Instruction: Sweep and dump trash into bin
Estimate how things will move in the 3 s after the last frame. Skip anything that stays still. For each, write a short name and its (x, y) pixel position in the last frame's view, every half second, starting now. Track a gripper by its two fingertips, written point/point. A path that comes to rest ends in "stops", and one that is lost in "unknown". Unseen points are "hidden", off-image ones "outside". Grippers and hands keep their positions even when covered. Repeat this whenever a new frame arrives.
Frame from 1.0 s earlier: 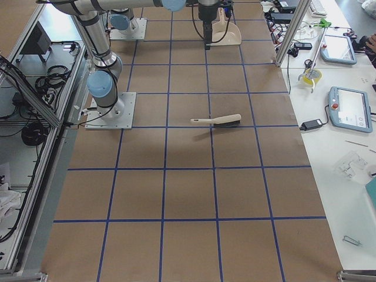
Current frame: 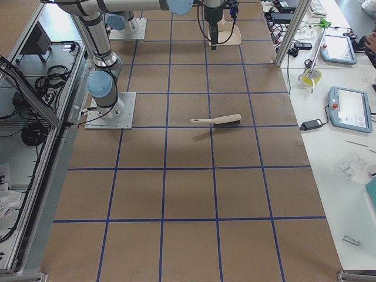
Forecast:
robot's left gripper: (205, 1)/(201, 7) outside/(197, 0) stops

